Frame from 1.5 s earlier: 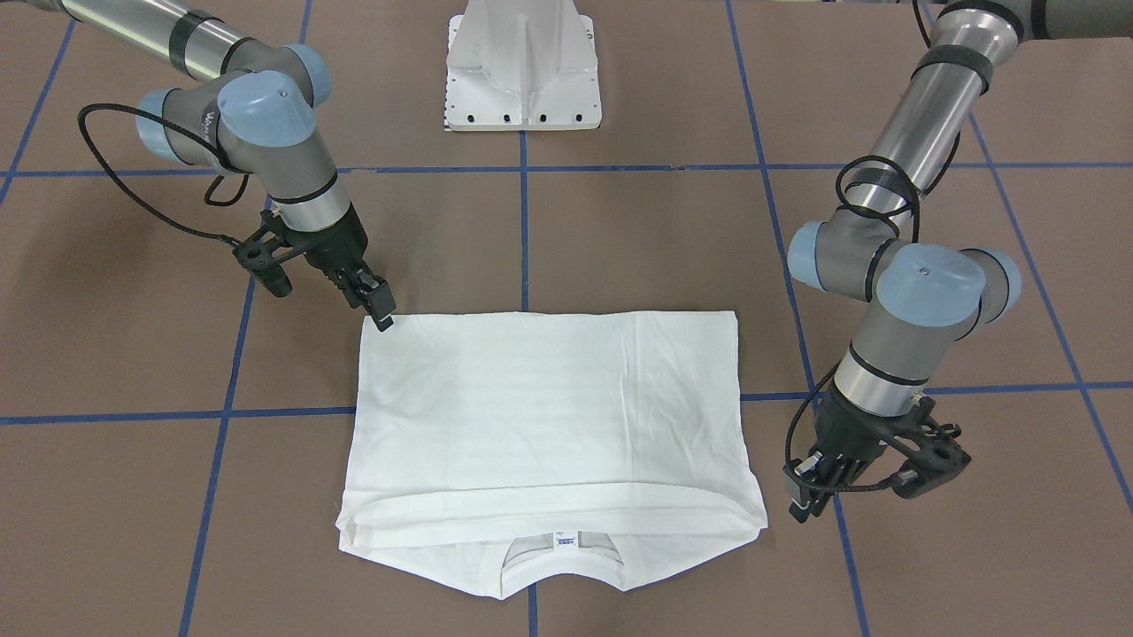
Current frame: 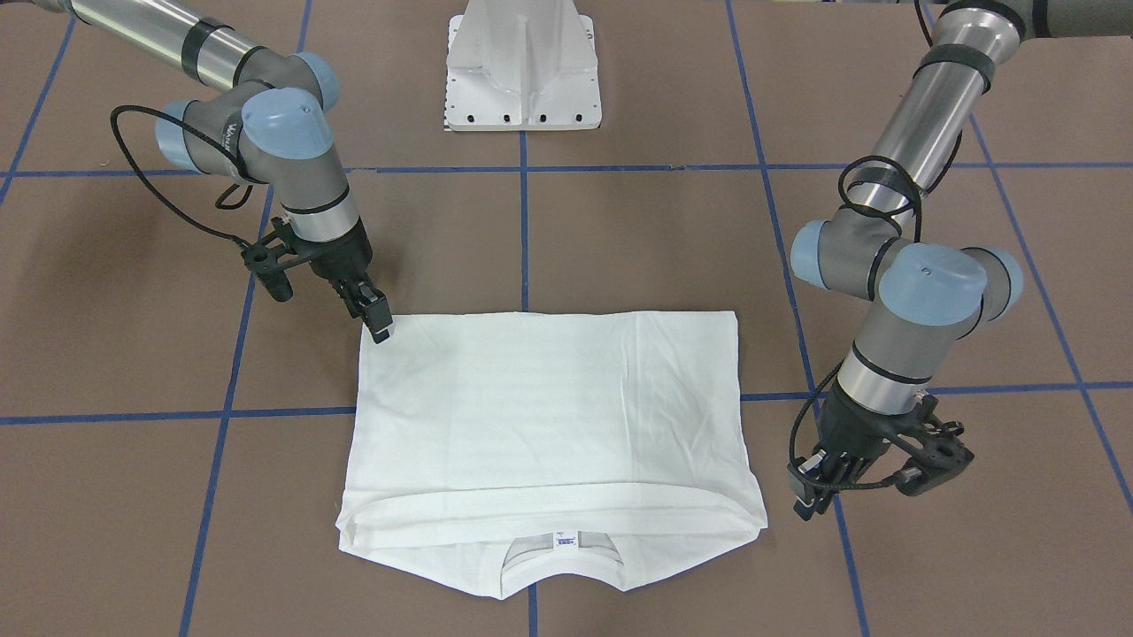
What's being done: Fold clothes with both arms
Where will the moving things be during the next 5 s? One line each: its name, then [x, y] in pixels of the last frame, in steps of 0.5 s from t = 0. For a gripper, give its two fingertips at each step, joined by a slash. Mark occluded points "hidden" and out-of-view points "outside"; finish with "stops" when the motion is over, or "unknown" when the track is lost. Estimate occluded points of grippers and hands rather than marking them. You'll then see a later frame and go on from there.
white T-shirt: [549, 442] [526, 402] [504, 361] [482, 321] [467, 290] [453, 259] [450, 253] [450, 253] [465, 274] [482, 299] [509, 337]
robot's left gripper: [815, 512]/[801, 518] [812, 512]/[799, 517] [802, 503]/[788, 508] [758, 432]/[745, 435] [695, 329]/[678, 335] [653, 258]/[627, 270] [650, 227]/[623, 241] [644, 229]/[621, 241] [640, 251]/[638, 252] [660, 323]/[659, 324] [687, 457]/[685, 458]
robot's right gripper: [382, 340]/[360, 317] [378, 327]/[377, 325] [384, 282]/[384, 281] [394, 152]/[393, 151] [388, 80]/[386, 78] [399, 92]/[373, 73] [410, 142]/[369, 108] [410, 175]/[369, 140] [411, 181]/[369, 147] stops

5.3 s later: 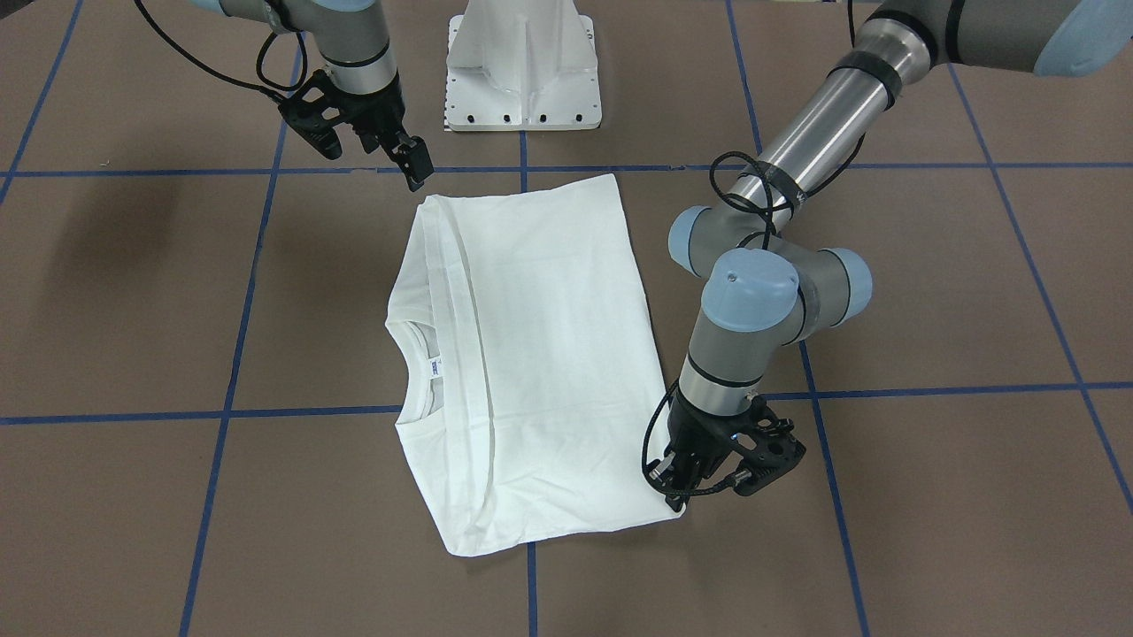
robot's left gripper: [675, 510]/[673, 511] [670, 540]/[668, 541] [710, 537]/[684, 545] [747, 481]/[703, 488] [754, 478]/[710, 485] [757, 477]/[713, 483] [760, 454]/[716, 461] [761, 447]/[719, 453] stops
robot's right gripper: [417, 188]/[375, 153] [437, 210]/[395, 177] [464, 241]/[412, 220] [476, 249]/[416, 244] [469, 250]/[410, 250] [409, 236]/[348, 239] [425, 224]/[367, 211] [463, 222]/[434, 194] [463, 229]/[443, 200] [459, 234]/[441, 205] [458, 232]/[445, 212]

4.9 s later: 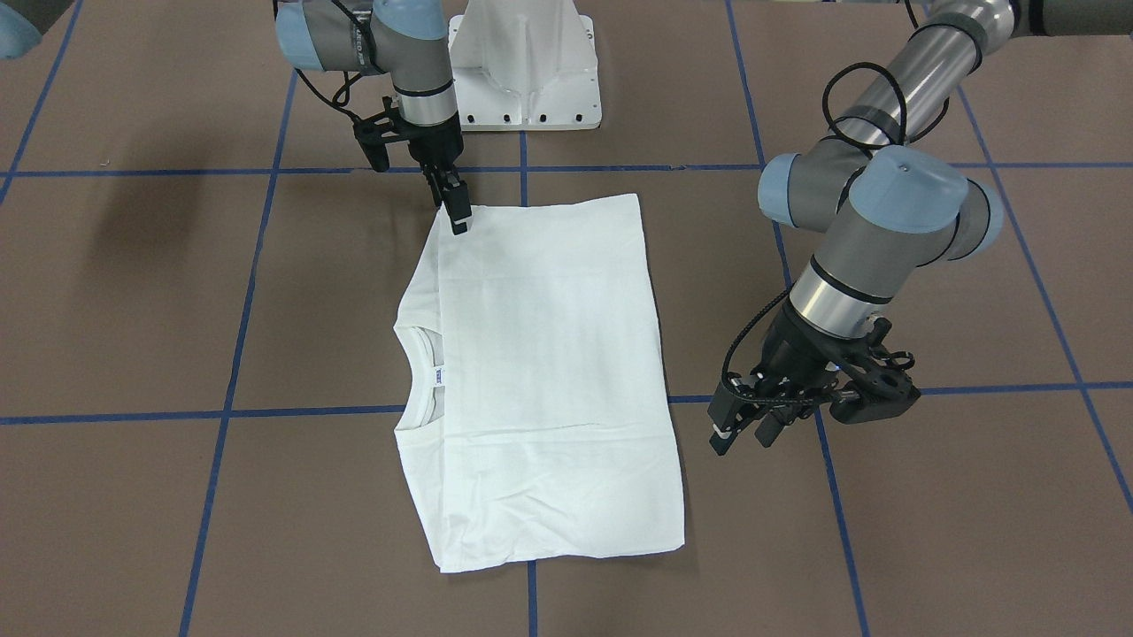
white T-shirt: [538, 386] [538, 385] [538, 384] [538, 383] [538, 382] [538, 382] [538, 381] [533, 363] [522, 321] [516, 301] [515, 307]
robot's left gripper: [760, 444]/[717, 451] [760, 444]/[717, 451] [717, 379]/[683, 388] [652, 250]/[625, 258] [644, 208]/[620, 219] [644, 207]/[621, 219] [632, 207]/[621, 212] [622, 203]/[621, 204] [605, 155]/[604, 156] [591, 104]/[590, 105] [593, 170]/[592, 171]
robot's right gripper: [458, 232]/[445, 212] [454, 224]/[452, 221] [455, 219]/[453, 217] [454, 216]/[453, 213] [454, 216]/[452, 213] [454, 215]/[453, 213] [457, 214]/[455, 211] [455, 211]/[453, 208] [448, 163]/[446, 160] [430, 135]/[428, 133] [426, 189]/[424, 186]

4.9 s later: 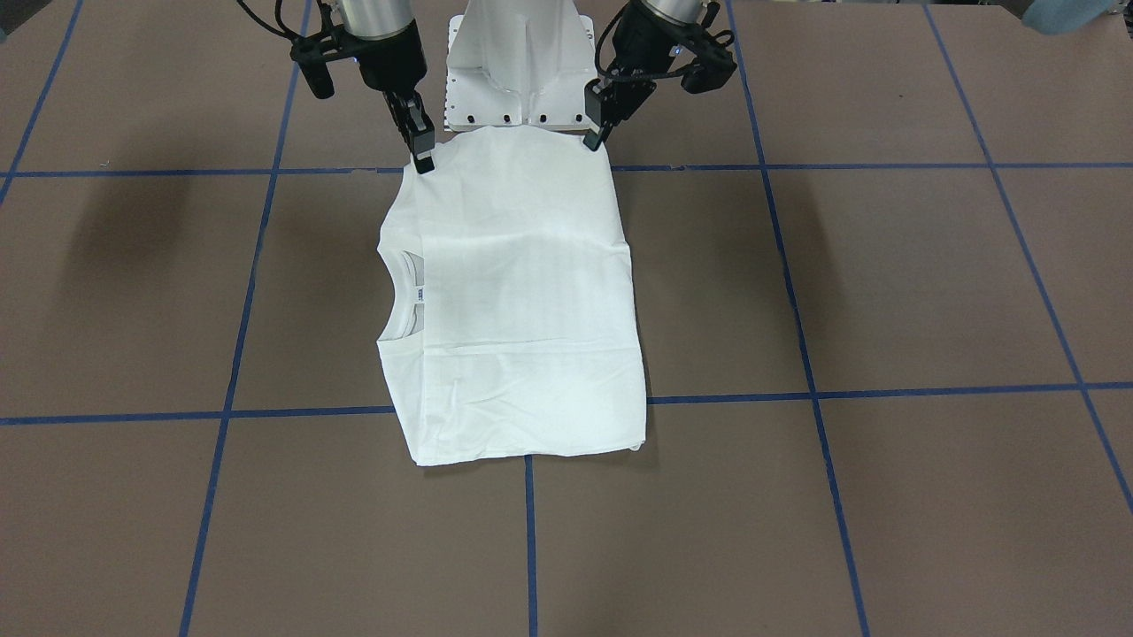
white T-shirt: [515, 303] [516, 334] [517, 357] [519, 368] [520, 389] [522, 410] stops
robot's left gripper: [591, 157]/[590, 157] [613, 243]/[611, 243] [627, 325]/[625, 325] [640, 373]/[639, 374] [647, 409]/[645, 410] [649, 435]/[648, 436] [692, 483]/[676, 492] [711, 485]/[688, 496] [707, 446]/[691, 450] [619, 404]/[619, 404] [541, 415]/[540, 416]
robot's right gripper: [426, 177]/[424, 174] [426, 261]/[423, 257] [439, 340]/[437, 336] [443, 386]/[440, 382] [443, 413]/[440, 409] [442, 441]/[439, 436] [421, 495]/[400, 461] [396, 519]/[359, 466] [360, 497]/[316, 452] [309, 487]/[263, 446] [249, 472]/[202, 433]

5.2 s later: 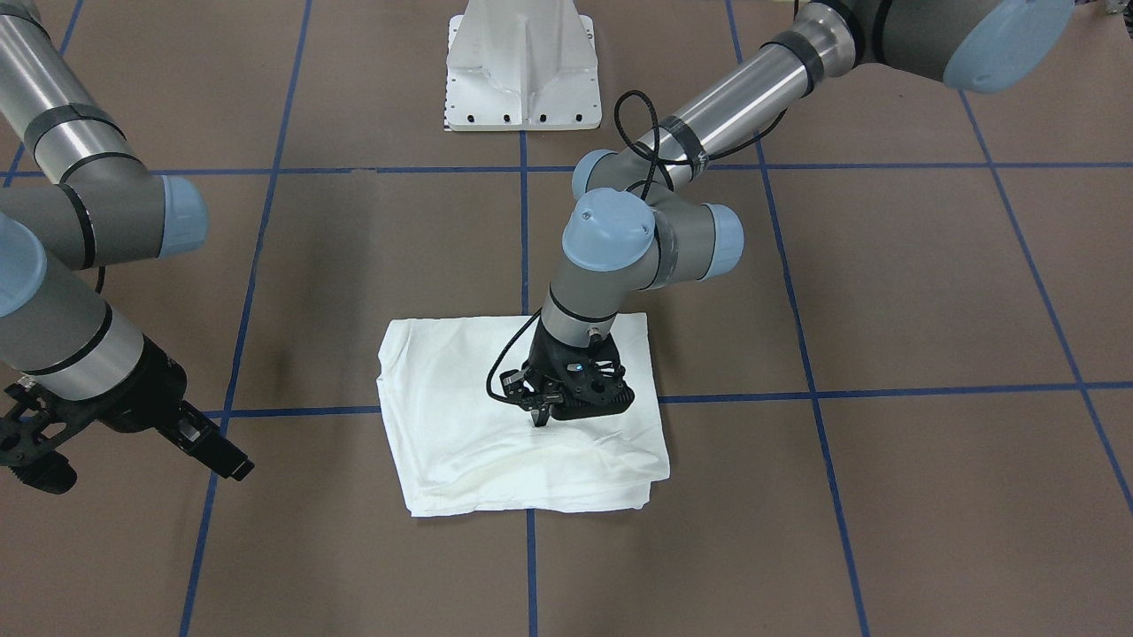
robot's left gripper: [534, 426]/[534, 427] [550, 471]/[550, 471] [593, 534]/[593, 534] [691, 543]/[691, 543] [874, 470]/[874, 470] [1004, 375]/[976, 368] outside/[1090, 291] outside outside stops
robot's right gripper: [246, 471]/[199, 432] [240, 470]/[194, 431] [232, 471]/[187, 431] [177, 481]/[128, 444] [57, 463]/outside outside outside outside outside stops

